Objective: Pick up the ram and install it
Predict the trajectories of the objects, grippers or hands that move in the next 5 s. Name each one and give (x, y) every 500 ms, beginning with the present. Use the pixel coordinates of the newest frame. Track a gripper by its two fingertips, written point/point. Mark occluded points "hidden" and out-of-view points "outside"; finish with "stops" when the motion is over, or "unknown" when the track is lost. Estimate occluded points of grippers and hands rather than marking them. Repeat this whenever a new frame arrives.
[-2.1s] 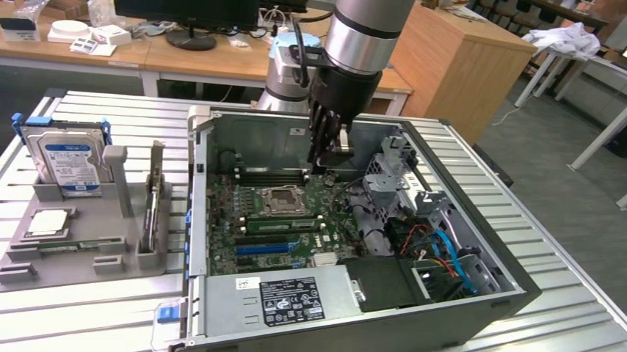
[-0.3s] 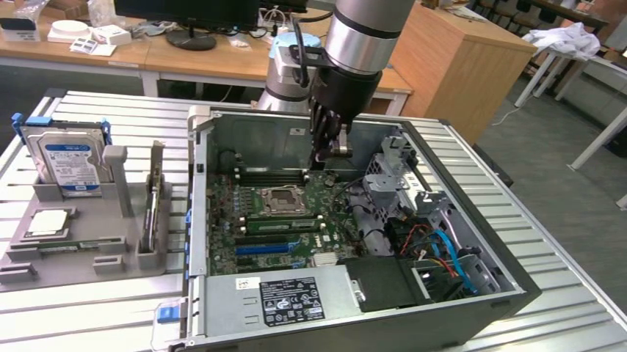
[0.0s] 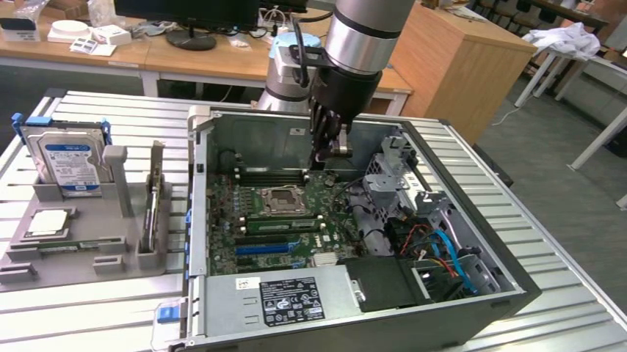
gripper: (315, 167)/(315, 168) (316, 167)/(316, 168) (319, 167)/(319, 168) (319, 167)/(319, 168) (319, 169)/(319, 169) (318, 173)/(318, 173) (317, 177)/(317, 177) (315, 180)/(316, 180) (314, 183)/(315, 184) stops

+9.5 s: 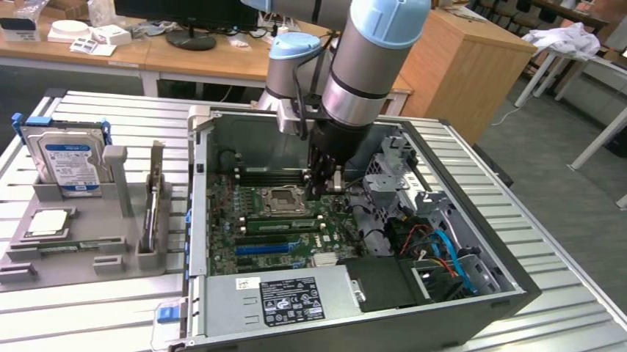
gripper: (311, 198)/(312, 198) (316, 198)/(316, 198) (320, 198)/(320, 198) (324, 198)/(324, 198) (327, 198)/(327, 198) (328, 198)/(329, 198) (328, 198)/(328, 198) (328, 199)/(328, 200) (327, 201)/(327, 201) stops

